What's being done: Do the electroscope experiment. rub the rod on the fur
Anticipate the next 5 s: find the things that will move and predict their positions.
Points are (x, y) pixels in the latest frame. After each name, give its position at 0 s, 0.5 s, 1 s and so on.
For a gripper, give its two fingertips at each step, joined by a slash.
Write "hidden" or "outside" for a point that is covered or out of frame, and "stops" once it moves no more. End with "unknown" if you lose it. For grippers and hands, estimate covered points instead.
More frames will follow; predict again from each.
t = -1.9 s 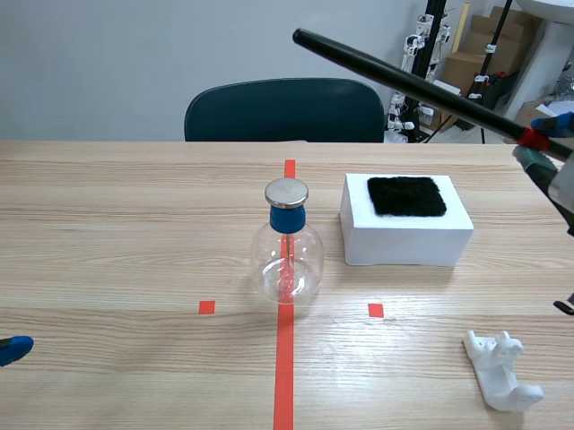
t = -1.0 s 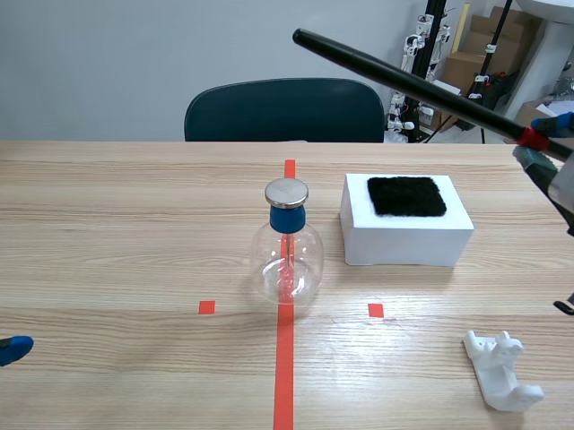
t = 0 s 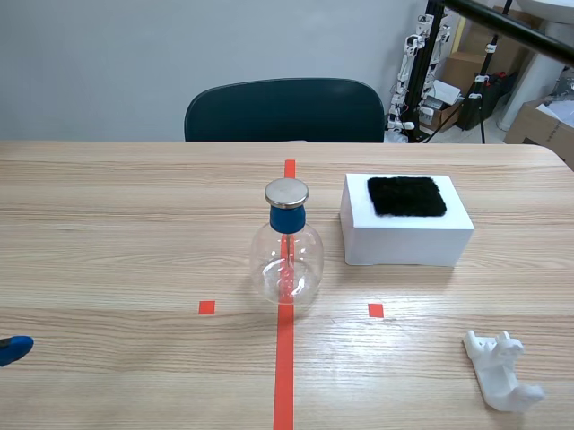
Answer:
black rod with red band: (558, 49) (551, 103) (558, 106) (536, 123) (504, 147) (498, 156) (496, 163) (489, 161) (485, 155) (486, 150) (492, 146)
robot's right gripper: outside outside outside outside (568, 122)/(566, 113) (564, 137)/(561, 129) (561, 148)/(559, 140) (565, 143)/(563, 135) (566, 130)/(563, 123) (562, 123)/(559, 115) (565, 120)/(562, 112)

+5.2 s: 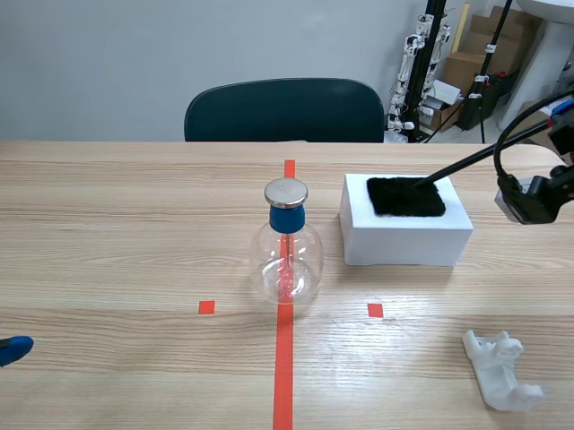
black rod with red band: (497, 147) (468, 147) (468, 158) (478, 175) (502, 167) (507, 165) (509, 165) (509, 162) (498, 164) (480, 169) (470, 157)
robot's right gripper: (555, 123)/(551, 115) (547, 124)/(543, 117) (565, 132)/(562, 124) (535, 159)/(532, 151) (556, 141)/(555, 132) (564, 147)/(562, 139) (546, 153)/(544, 145) (548, 154)/(545, 146) (550, 154)/(546, 147) (567, 151)/(564, 143) (565, 170)/(563, 161)

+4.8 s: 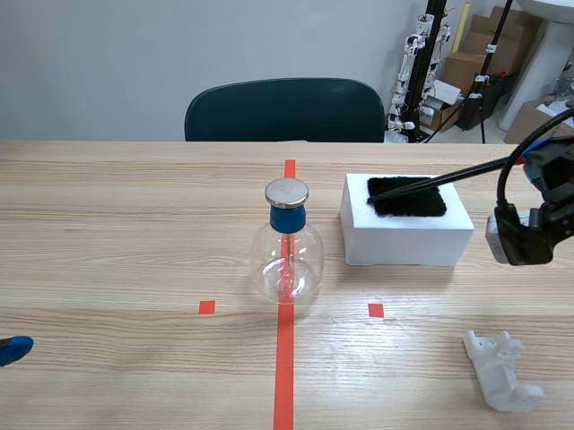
black rod with red band: (469, 172) (472, 133) (476, 95) (459, 116) (432, 152) (399, 191) (379, 212) (377, 208) (376, 204) stops
robot's right gripper: (529, 162)/(527, 154) outside outside (568, 98)/outside (556, 205)/(572, 192) (519, 230)/(532, 217) (510, 234)/(524, 221) (511, 233)/(525, 220) (516, 231)/(531, 217) stops

